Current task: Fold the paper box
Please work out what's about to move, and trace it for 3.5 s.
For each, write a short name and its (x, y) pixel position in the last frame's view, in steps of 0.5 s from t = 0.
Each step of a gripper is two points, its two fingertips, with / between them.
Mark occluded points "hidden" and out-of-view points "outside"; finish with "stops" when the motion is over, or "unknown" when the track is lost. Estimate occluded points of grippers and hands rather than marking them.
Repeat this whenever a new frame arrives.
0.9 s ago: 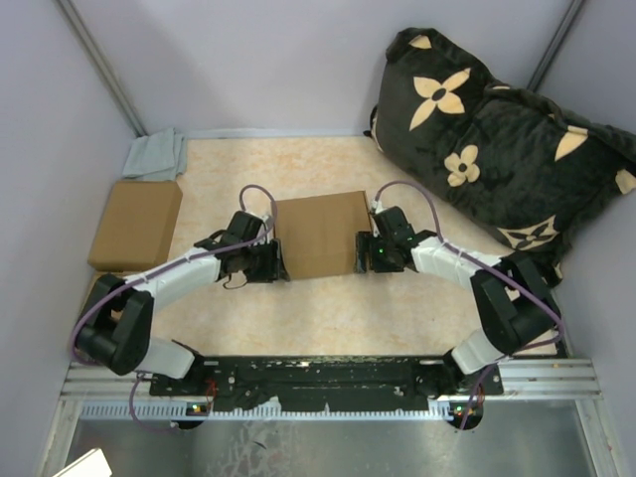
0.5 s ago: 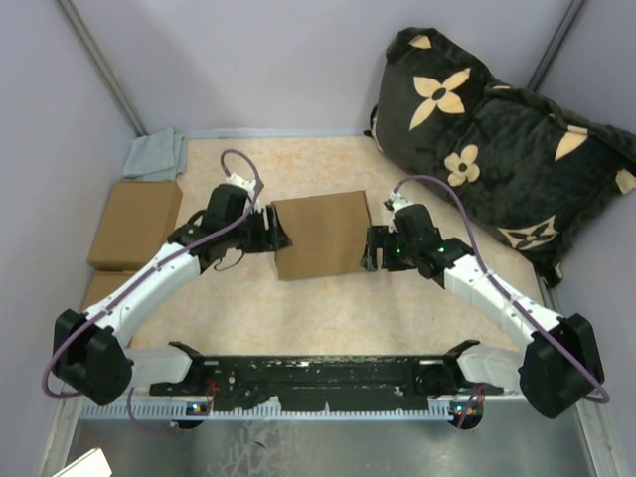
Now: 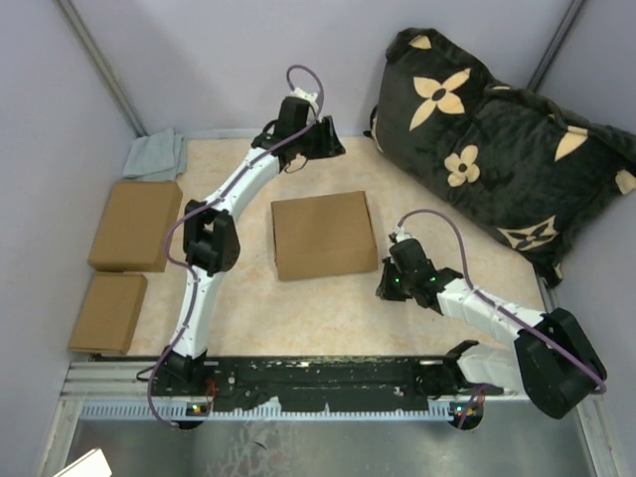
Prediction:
brown cardboard box: (324, 235) (324, 235) (315, 242) (306, 249) (296, 245) (308, 237) stops
robot's left gripper: (329, 152)/(342, 150) (330, 181)/(341, 180) (332, 182)/(333, 182) (340, 208)/(341, 207) (329, 208)/(331, 208) (312, 194)/(335, 191) (263, 210)/(291, 213) (230, 240)/(261, 244)
robot's right gripper: (378, 291)/(378, 291) (367, 273)/(367, 273) (342, 248)/(342, 248) (321, 275)/(321, 275) (299, 281)/(299, 281) (317, 257)/(328, 256) (348, 223)/(386, 221) (360, 230)/(399, 228)

